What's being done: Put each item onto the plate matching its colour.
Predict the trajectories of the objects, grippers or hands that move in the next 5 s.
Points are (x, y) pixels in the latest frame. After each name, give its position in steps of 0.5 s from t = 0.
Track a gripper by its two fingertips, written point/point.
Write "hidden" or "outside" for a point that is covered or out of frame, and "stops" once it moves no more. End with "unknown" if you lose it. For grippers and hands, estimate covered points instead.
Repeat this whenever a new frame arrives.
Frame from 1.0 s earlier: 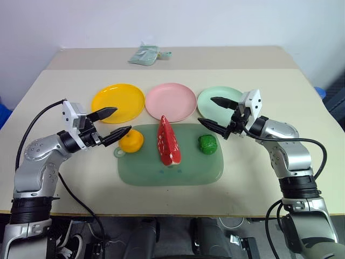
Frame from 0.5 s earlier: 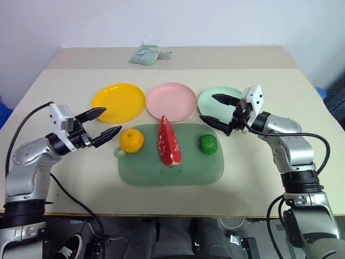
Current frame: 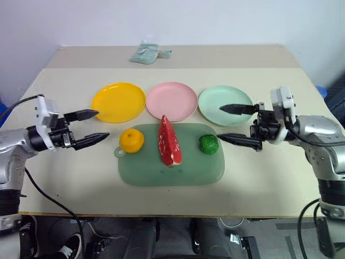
orange fruit: (132, 140) (132, 139) (133, 137) (121, 97) (107, 83) (133, 90) (131, 91) stops
left gripper: (99, 112)/(110, 133) (132, 120)/(140, 142) (140, 124)/(146, 142) (123, 83)/(137, 99) (102, 73)/(122, 78) (101, 73)/(123, 80) (115, 79)/(131, 91) (130, 97)/(139, 115) (137, 104)/(153, 118) (143, 115)/(163, 123) (154, 125)/(175, 133)
right gripper: (219, 108)/(217, 135) (209, 110)/(208, 143) (208, 104)/(204, 136) (205, 91)/(198, 122) (206, 72)/(192, 99) (206, 76)/(192, 103) (205, 78)/(191, 103) (203, 81)/(190, 103) (203, 79)/(190, 100) (204, 78)/(190, 98) (200, 79)/(186, 99)

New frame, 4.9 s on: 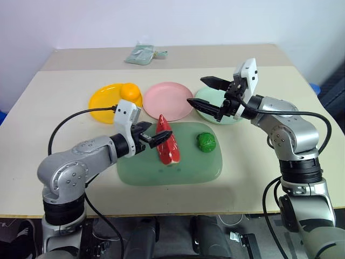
red watermelon slice: (167, 142) (169, 141) (169, 141) (170, 142) (169, 137) (165, 94) (166, 88) (170, 94) (172, 96) stops
green lime: (205, 142) (208, 142) (208, 142) (208, 142) (208, 142) (208, 142) (208, 142) (208, 142) (207, 140) (205, 134) (228, 86)
left gripper: (152, 124)/(172, 132) (163, 129)/(183, 138) (162, 125)/(181, 135) (162, 129)/(178, 138) (165, 130)/(173, 134) (158, 90)/(166, 93) (155, 81)/(166, 89) (154, 82)/(168, 97) (154, 103)/(165, 126) (153, 118)/(160, 144) (152, 113)/(162, 137)
right gripper: (200, 79)/(187, 99) (200, 79)/(186, 99) (200, 78)/(186, 98) (200, 77)/(186, 98) (200, 77)/(186, 98) (205, 76)/(189, 96) (208, 90)/(194, 110) (210, 107)/(199, 128) (208, 121)/(200, 142) (206, 124)/(199, 141) (232, 80)/(218, 92)

